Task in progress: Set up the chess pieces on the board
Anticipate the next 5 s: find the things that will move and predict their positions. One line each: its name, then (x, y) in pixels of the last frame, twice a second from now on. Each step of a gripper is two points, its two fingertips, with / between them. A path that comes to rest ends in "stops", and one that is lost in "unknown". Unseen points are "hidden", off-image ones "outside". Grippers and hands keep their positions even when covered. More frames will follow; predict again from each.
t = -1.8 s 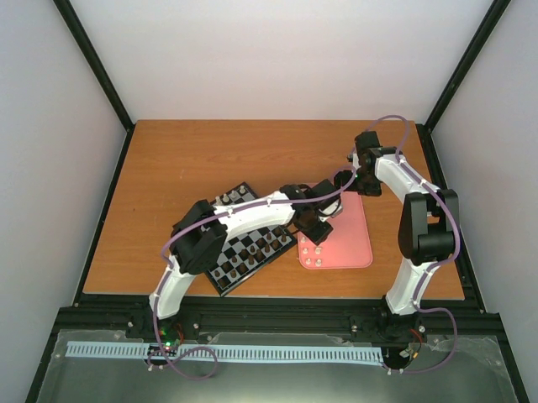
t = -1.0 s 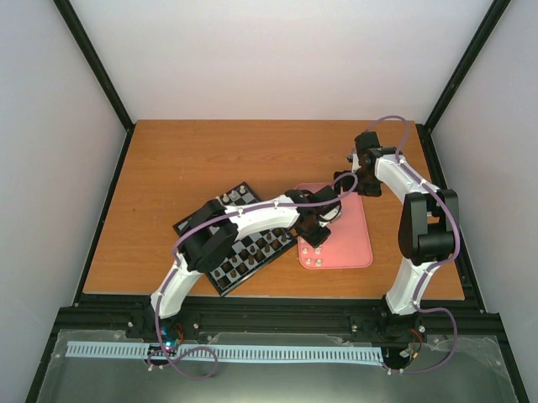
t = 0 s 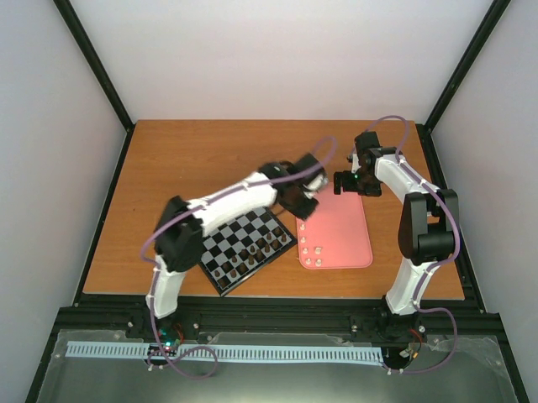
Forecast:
robot's left gripper: (304, 210)/(306, 211) (202, 196)/(205, 196) (196, 213)/(199, 213) (200, 214)/(202, 214) (200, 215)/(202, 214) (200, 214)/(202, 214) (198, 216)/(204, 215) (186, 216)/(210, 212) (208, 186)/(239, 189) (295, 232)/(315, 249) (316, 238)/(328, 251)

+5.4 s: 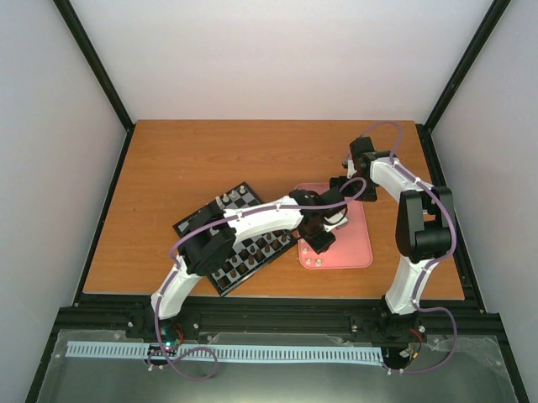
robot's left gripper: (317, 242)/(326, 251) (313, 246)/(322, 255) (316, 249)/(319, 252) (318, 245)/(320, 247) (248, 181)/(250, 182) (185, 218)/(187, 217) (188, 219)/(190, 219) (190, 219)/(192, 219) (191, 218)/(193, 217) (191, 219)/(194, 218) (186, 222)/(198, 219)

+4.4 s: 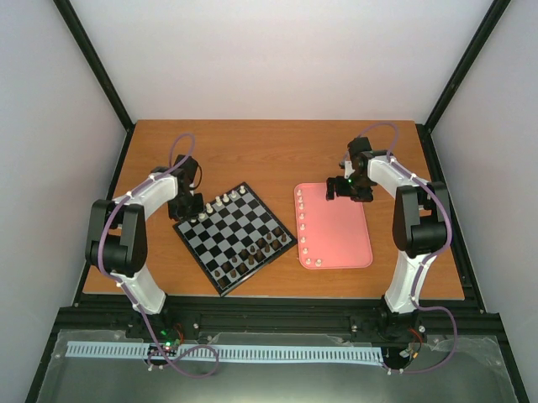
robot's left gripper: (191, 219)/(194, 218) (187, 222)/(197, 220) (170, 204)/(198, 199) (263, 194)/(285, 202) (309, 247)/(323, 263) (315, 253)/(325, 266) (318, 255)/(325, 264) (318, 259)/(323, 265) (320, 262)/(322, 264) (323, 243)/(325, 245) (221, 189)/(224, 189)

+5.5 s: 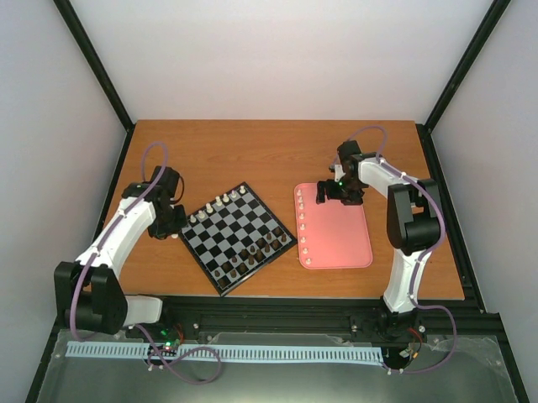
white chess rook: (174, 234) (180, 227) (184, 225) (185, 224) hidden hidden (185, 224) stops
robot's left gripper: (173, 231)/(176, 230) (178, 225)/(181, 224) (181, 222)/(184, 221) (183, 221)/(185, 220) (181, 225)/(186, 223) (177, 228)/(188, 224) (165, 208)/(195, 198) (220, 171)/(251, 170) (184, 185)/(217, 181) (169, 207)/(202, 201) (170, 208)/(203, 203)
robot's right gripper: (317, 202)/(343, 204) (317, 203)/(343, 205) (317, 203)/(343, 205) (316, 203)/(343, 205) (316, 203)/(342, 205) (316, 203)/(342, 205) (316, 204)/(343, 206) (319, 196)/(347, 198) (306, 180)/(322, 179) (296, 187)/(306, 186) (296, 191)/(303, 191)

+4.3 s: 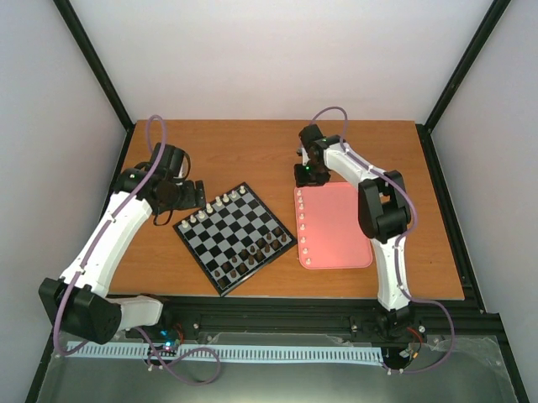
white chess pawn: (299, 192) (299, 192) (299, 192) (299, 192) hidden hidden hidden (247, 196) hidden hidden hidden
robot's left gripper: (169, 204)/(202, 198) (170, 208)/(203, 203) (170, 209)/(203, 204) (171, 213)/(204, 207) (171, 213)/(204, 208) (160, 225)/(192, 216) stops
robot's right gripper: (297, 186)/(308, 185) (295, 192)/(304, 191) (297, 190)/(301, 189) (298, 191)/(301, 190) (294, 185)/(295, 185) (251, 183)/(252, 182) (247, 193)/(248, 192) (246, 195)/(247, 194) (245, 195)/(250, 194) (242, 198)/(254, 193) (282, 184)/(296, 181)

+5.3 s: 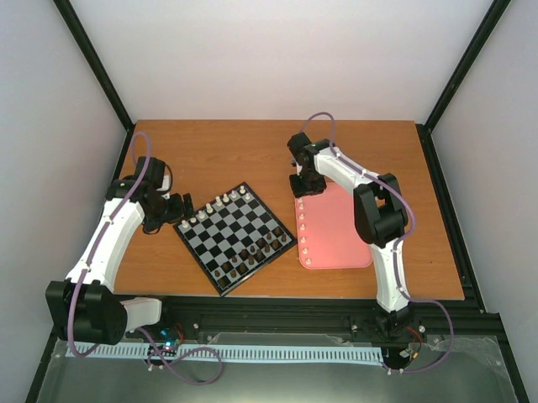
robot's right gripper: (297, 197)/(310, 194) (297, 200)/(306, 198) (299, 197)/(301, 197) (293, 192)/(295, 191) (244, 188)/(246, 187) (240, 200)/(241, 199) (238, 201)/(239, 200) (237, 200)/(239, 199) (238, 201)/(240, 200) (238, 204)/(244, 201) (237, 204)/(245, 201)

